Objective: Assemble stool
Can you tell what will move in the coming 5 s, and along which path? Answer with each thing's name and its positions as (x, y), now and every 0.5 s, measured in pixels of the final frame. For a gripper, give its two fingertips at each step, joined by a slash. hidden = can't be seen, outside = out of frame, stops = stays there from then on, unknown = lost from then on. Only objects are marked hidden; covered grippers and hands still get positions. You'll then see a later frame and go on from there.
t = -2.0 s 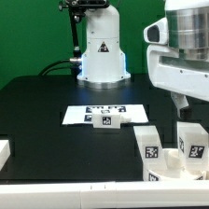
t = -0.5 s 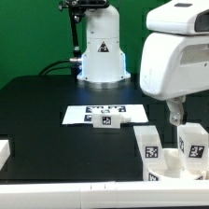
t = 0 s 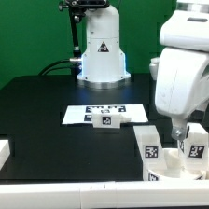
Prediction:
round white stool seat: (175, 169) (175, 169) (175, 165) (176, 165) (177, 166) (176, 167) (176, 168) stops
white stool leg with tags: (150, 149) (150, 149) (153, 139) (151, 139) (153, 138) (152, 140) (151, 143) (151, 146) (152, 149) stops
white stool leg with tags: (193, 148) (193, 148) (195, 150) (186, 150) (186, 150) (187, 150) (188, 150) (193, 150) (198, 150) stops
gripper: (180, 137)/(194, 123) (186, 151)/(193, 134) (183, 146)/(192, 139) (172, 144)/(193, 143) (173, 143)/(196, 146) (175, 142)/(196, 148) (193, 144)/(203, 153) (205, 145)/(206, 153) (204, 142)/outside (194, 130)/outside (191, 123)/outside

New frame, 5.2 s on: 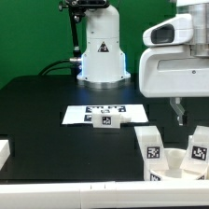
round white stool seat: (176, 169) (176, 169) (176, 169) (175, 169) (173, 169) (171, 169) (175, 169) stops
white stool leg with tags: (152, 149) (152, 149) (152, 149) (151, 149) (149, 148) (147, 148) (153, 150) (154, 150) (152, 150) stops
white stool leg with tags: (198, 150) (198, 150) (198, 150) (197, 150) (195, 150) (193, 151) (193, 150) (192, 151) (189, 151) (187, 150) (187, 150)
gripper: (190, 124)/outside (189, 132)/outside (194, 140)/outside (195, 150)/(207, 137) (187, 147)/(203, 142) (182, 146)/(204, 145) (185, 144)/(205, 149) (187, 143)/(201, 152) (193, 143)/(195, 152) (185, 122)/outside (179, 122)/outside

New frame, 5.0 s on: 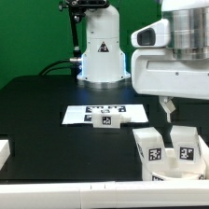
white stool leg with tags: (152, 150) (152, 150) (152, 150) (152, 150) (149, 150) (150, 149) (151, 148) (152, 151) (154, 152) (157, 153) (157, 153)
white stool leg with tags: (187, 150) (187, 150) (187, 150) (187, 150) (189, 150) (193, 150) (195, 148) (197, 149) (199, 150) stops
gripper: (179, 122)/outside (177, 131)/outside (179, 136)/(207, 125) (175, 150)/(197, 135) (180, 144)/(198, 140) (181, 142)/(204, 143) (191, 137)/(207, 144) (196, 137)/(205, 146) (206, 138)/(203, 148) (200, 131)/outside (191, 126)/outside

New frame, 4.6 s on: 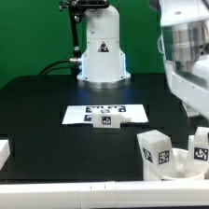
white stool leg with tags: (157, 153) (157, 153) (157, 153) (157, 153) (157, 153) (154, 149) (150, 142) (152, 140) (159, 136) stops
white stool leg with tags: (200, 151) (200, 151) (200, 151) (200, 151) (200, 151) (198, 151) (193, 153) (186, 157) (168, 157) stops
gripper: (197, 127)/outside (189, 127)/outside (185, 135)/outside (198, 138)/outside (201, 148)/outside (200, 145)/(207, 138) (182, 150)/(199, 145) (178, 149)/(201, 148) (159, 147)/(180, 152) (150, 144)/(187, 155) (127, 113)/(165, 120)

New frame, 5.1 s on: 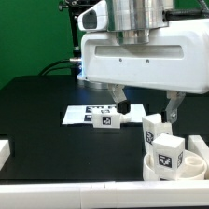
gripper: (128, 114)/(165, 121) (114, 97)/(152, 100) (110, 94)/(150, 96) (99, 99)/(126, 103) (99, 101)/(119, 106) (99, 103)/(116, 108) (94, 104)/(102, 112) (102, 107)/(108, 115) (105, 112)/(110, 121) stops

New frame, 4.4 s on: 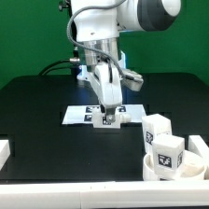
white stool leg with tags: (110, 119) (110, 119) (110, 119) (110, 118) (109, 118) (107, 115) (102, 116) (93, 118) (89, 120) stops
gripper: (105, 112)/(110, 121) (105, 112)/(110, 121) (101, 99)/(103, 108) (101, 102)/(102, 113) (106, 113)/(109, 125) (105, 113)/(110, 118) (101, 114)/(111, 116) (85, 120)/(97, 119) (80, 116)/(102, 114) (74, 113)/(98, 110) (78, 119)/(101, 119)

